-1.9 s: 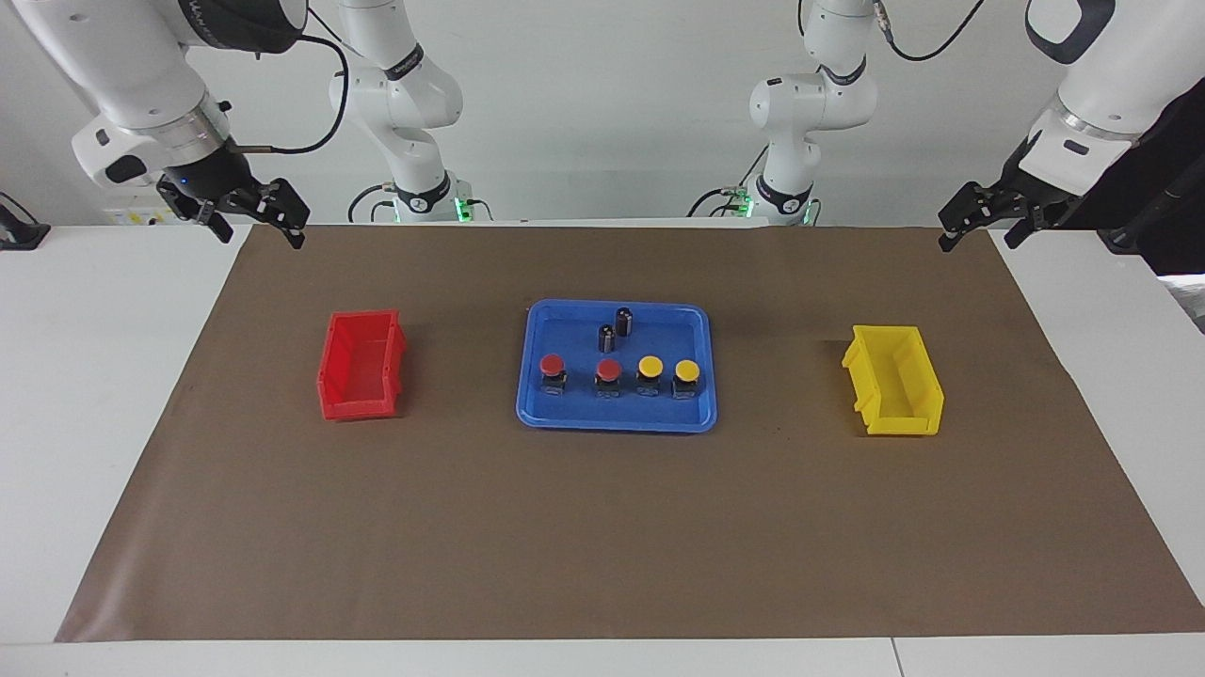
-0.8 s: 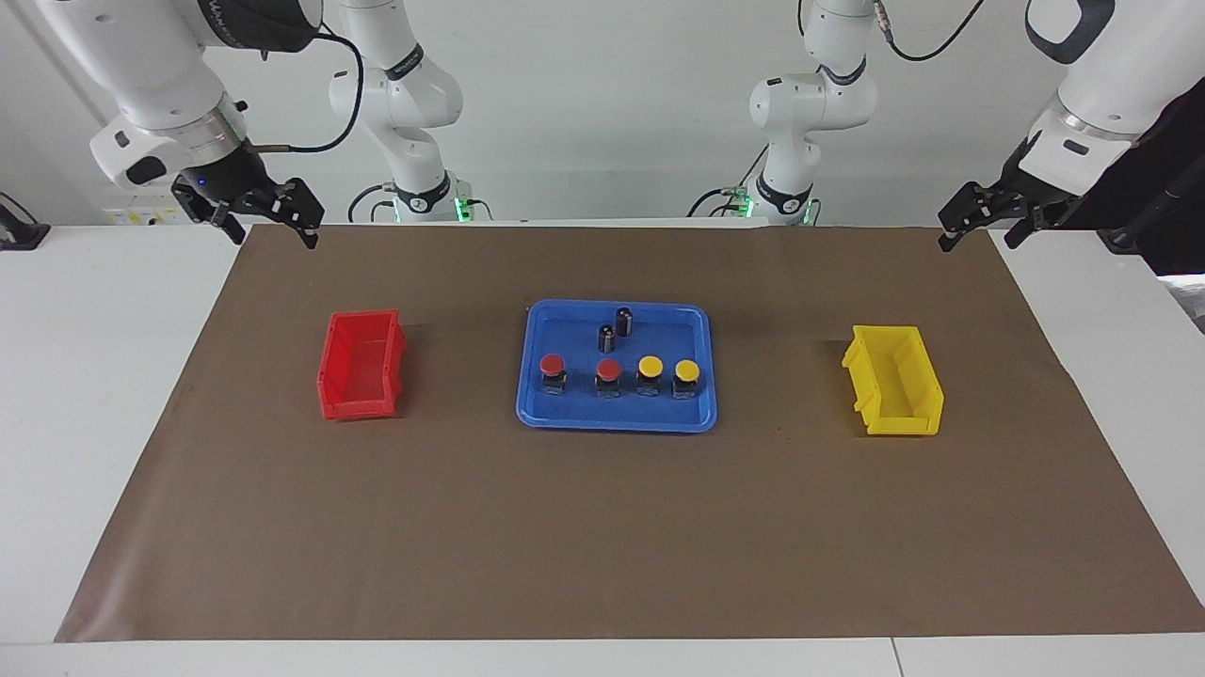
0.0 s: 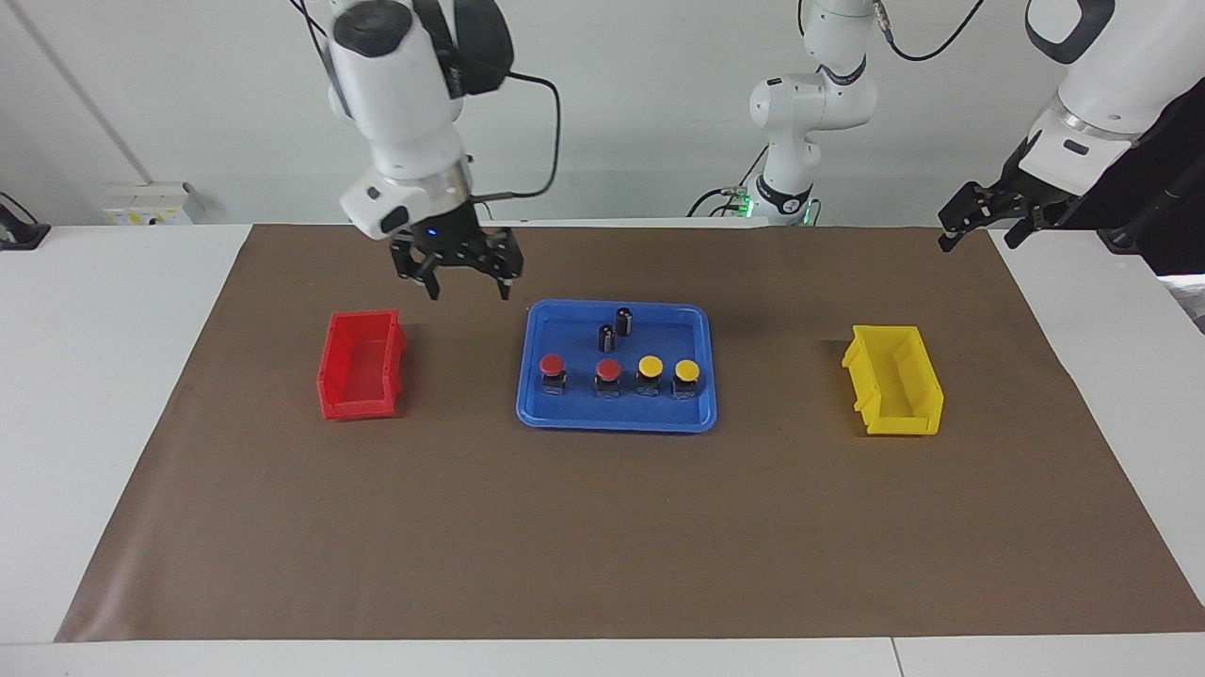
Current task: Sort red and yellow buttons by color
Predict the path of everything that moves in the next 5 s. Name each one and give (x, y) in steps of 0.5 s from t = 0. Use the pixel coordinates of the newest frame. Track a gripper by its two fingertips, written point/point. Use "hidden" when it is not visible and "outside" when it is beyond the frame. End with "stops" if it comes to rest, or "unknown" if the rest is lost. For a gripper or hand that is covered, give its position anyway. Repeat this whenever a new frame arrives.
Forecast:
red push button: (552, 372) (552, 372) (552, 372) (552, 372) (552, 372) (476, 345) (380, 313) (341, 320) (356, 335) (363, 338) (366, 339)
robot's left gripper: (951, 245)/(1013, 241) (950, 245)/(1011, 241) (932, 246)/(995, 244) (929, 241)/(996, 248) (940, 239)/(1008, 245) (951, 230)/(1020, 232) (947, 230)/(1016, 233) (900, 253)/(969, 256) (745, 326)/(801, 326) (688, 365)/(729, 363) (675, 367)/(714, 365)
robot's right gripper: (439, 296)/(503, 296) (532, 371)/(586, 371) (528, 370)/(573, 371) (530, 370)/(567, 370) (538, 372)/(560, 371) (480, 347)/(505, 347) (362, 310)/(387, 308) (325, 319)/(349, 316) (339, 336)/(363, 333) (350, 341)/(373, 337) (342, 340)/(379, 335)

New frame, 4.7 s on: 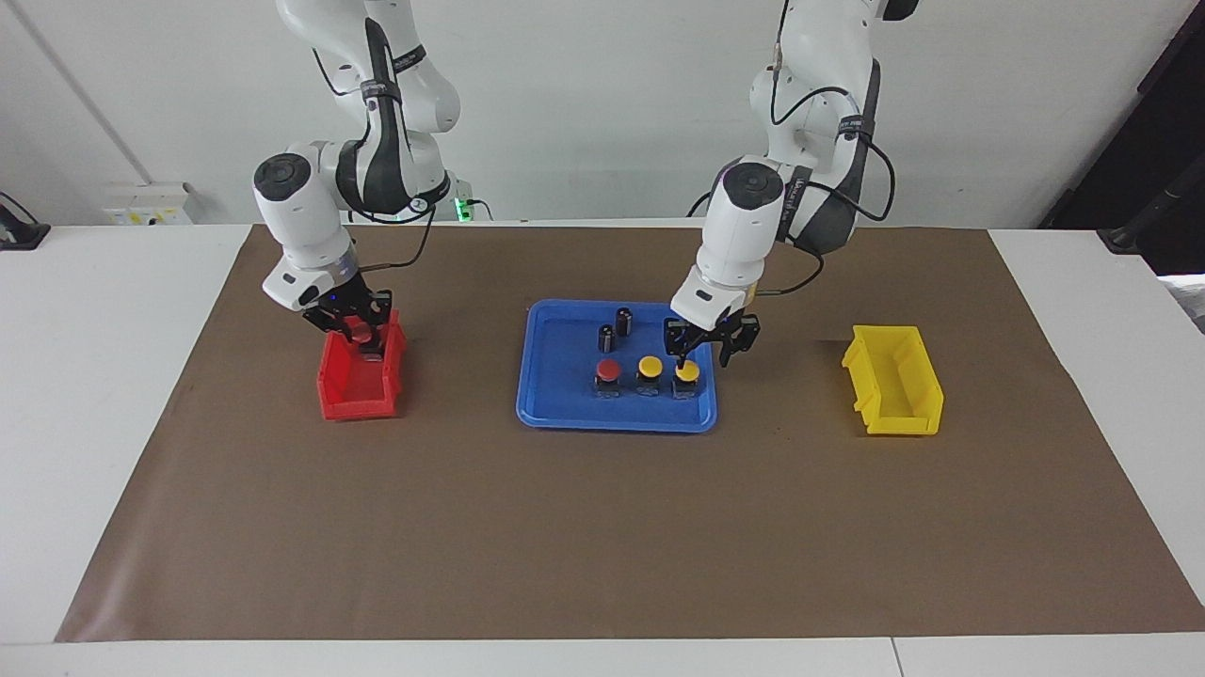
yellow push button: (685, 378) (685, 378) (685, 378) (740, 354) (799, 328) (868, 336) (900, 349) (893, 361) stops
robot's left gripper: (682, 368)/(722, 365) (672, 370)/(711, 368) (673, 372)/(709, 370) (678, 374)/(700, 373) (770, 323)/(796, 320) (893, 317)/(919, 316) (906, 345)/(931, 344) (889, 355)/(912, 355) stops
robot's right gripper: (351, 340)/(376, 337) (328, 336)/(373, 330) (294, 297)/(350, 289) (295, 256)/(363, 249) (305, 259)/(373, 254) (456, 295)/(520, 293) (560, 373)/(616, 374) (580, 390)/(620, 390) (587, 383)/(625, 383) stops

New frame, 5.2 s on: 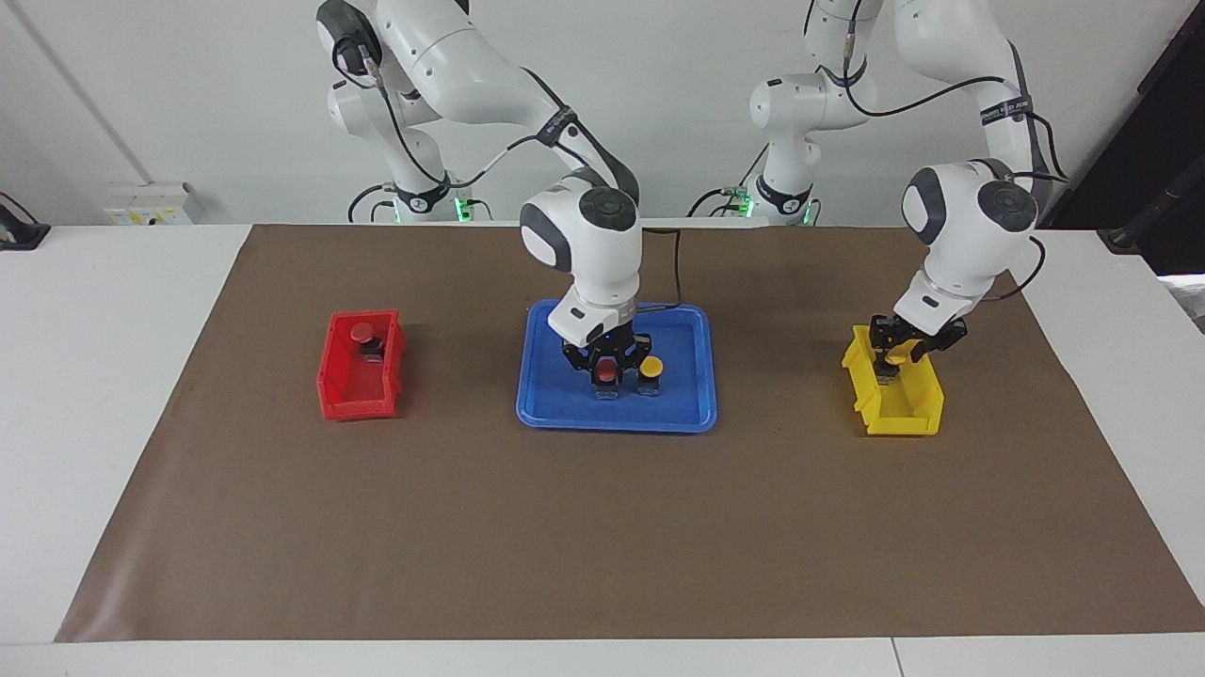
red push button: (606, 378) (485, 358) (372, 351) (354, 360) (358, 368) stops
yellow push button: (650, 374) (650, 374) (650, 374) (650, 374) (650, 374) (650, 374) (710, 374) (828, 373) (903, 383) (911, 394) (898, 401)
robot's left gripper: (884, 357)/(916, 358) (911, 326)/(960, 327) (756, 314)/(815, 311) (631, 350)/(684, 348) (624, 366)/(669, 363) (637, 370)/(660, 369) (647, 360)/(670, 357) (822, 361)/(848, 357) (915, 369)/(940, 366) (911, 386)/(934, 383) (894, 395)/(916, 392)
robot's right gripper: (595, 381)/(618, 380) (464, 346)/(491, 347) (344, 354)/(371, 352) (333, 358)/(359, 356) (343, 369)/(368, 367) (351, 374)/(374, 372) (344, 378)/(370, 375) (314, 367)/(362, 362) (257, 297)/(325, 291) (220, 247)/(291, 243) (203, 240)/(274, 239)

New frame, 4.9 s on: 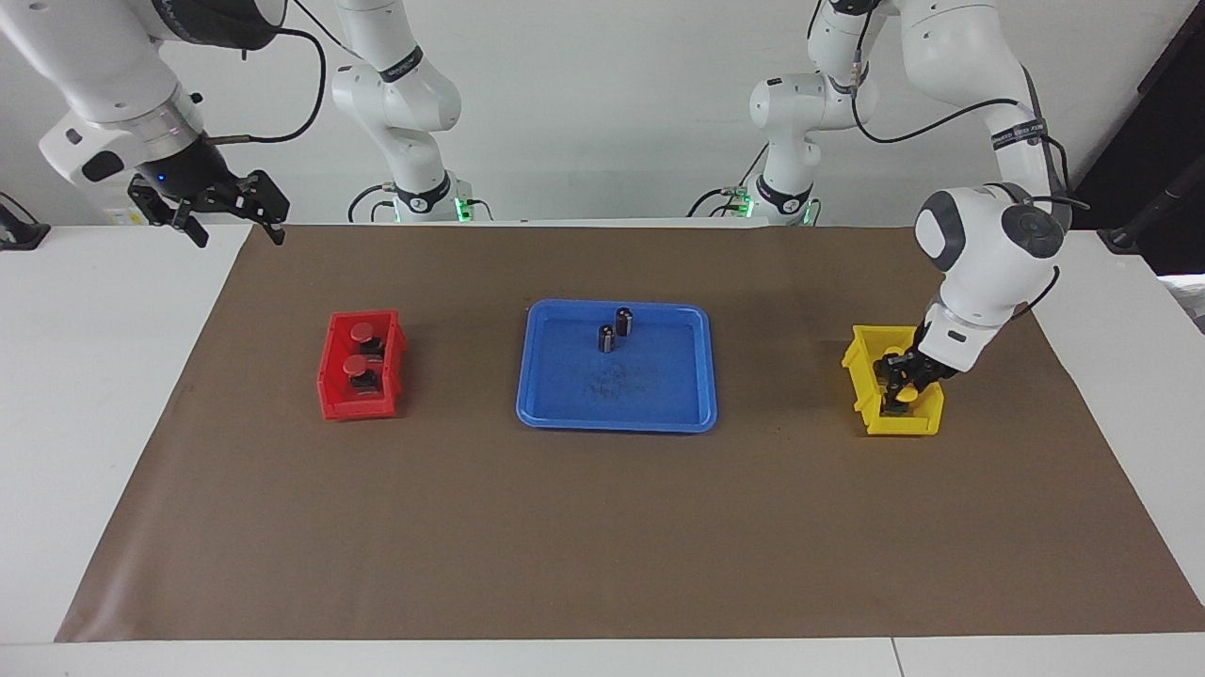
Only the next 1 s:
robot's left gripper: (897, 393)/(919, 389) (889, 390)/(937, 383) (916, 324)/(976, 319)

